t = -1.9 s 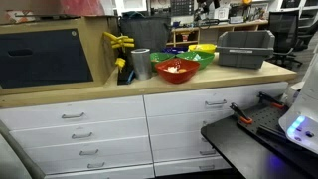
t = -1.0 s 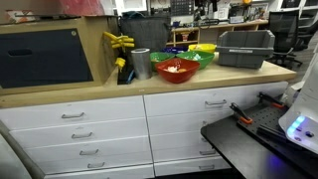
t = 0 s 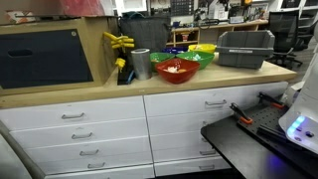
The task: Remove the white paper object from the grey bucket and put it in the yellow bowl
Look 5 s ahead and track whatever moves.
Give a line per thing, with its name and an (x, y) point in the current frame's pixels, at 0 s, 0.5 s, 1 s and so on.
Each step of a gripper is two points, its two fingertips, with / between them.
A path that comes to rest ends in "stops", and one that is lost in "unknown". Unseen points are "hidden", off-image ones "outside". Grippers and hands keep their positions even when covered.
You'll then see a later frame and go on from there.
gripper: (242, 6)/(227, 11) (253, 8)/(237, 13) (256, 18)/(240, 22) (255, 29)/(240, 33) (256, 34)/(241, 38) (254, 33)/(240, 38) (255, 33)/(240, 37) (264, 39)/(249, 43) (257, 46)/(242, 49) (256, 54)/(245, 56) (252, 52)/(249, 53)

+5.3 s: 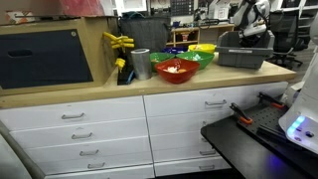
gripper: (251, 51)/(250, 51) (251, 48)/(251, 48) (245, 36)/(245, 36) (246, 38)/(238, 40) (242, 44)/(227, 47) (242, 50)/(227, 52) (239, 52)/(226, 54) (234, 53)/(222, 54) (234, 56)/(224, 58) (231, 60)/(228, 60) (230, 60)/(230, 60)

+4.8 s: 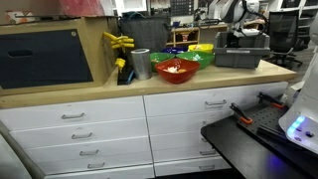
white crumpled paper: hidden hidden hidden hidden hidden hidden hidden (238, 41) (238, 32) (231, 21) (224, 20)
gripper: (230, 61)/(230, 61) (230, 55)/(230, 55) (232, 46)/(231, 46) (232, 53)/(225, 55) (230, 56)/(220, 57) (224, 57)/(220, 58) (225, 56)/(224, 56) (237, 45)/(235, 46) (240, 30)/(238, 31) (232, 20)/(230, 20) (226, 14)/(224, 15)

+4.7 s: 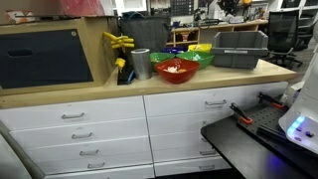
white crumpled paper: (229, 18) (221, 20) (214, 23) (208, 27) (204, 34) (201, 44) (201, 48) stops
gripper: (229, 17)/(227, 18) (225, 15)/(223, 16) (216, 21)/(215, 22) (210, 27)/(208, 27) (207, 33)/(205, 34) (204, 35)/(199, 35) (208, 28)/(197, 29) (232, 21)/(218, 24) (252, 22)/(236, 26) (251, 39)/(242, 41) (250, 49)/(249, 49)

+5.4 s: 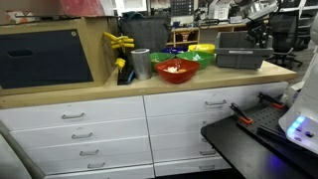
grey plastic bin: (243, 50) (249, 50) (250, 50) (251, 50) (254, 50) stops
gripper: (262, 49)/(261, 49) (274, 44)/(274, 44) (268, 43)/(268, 43) (265, 41)/(264, 41) (270, 40)/(270, 40) (271, 40)/(271, 40) (264, 37)/(260, 38) (254, 30)/(241, 35) (253, 16)/(236, 23) (250, 18)/(232, 23) (242, 21)/(226, 24)

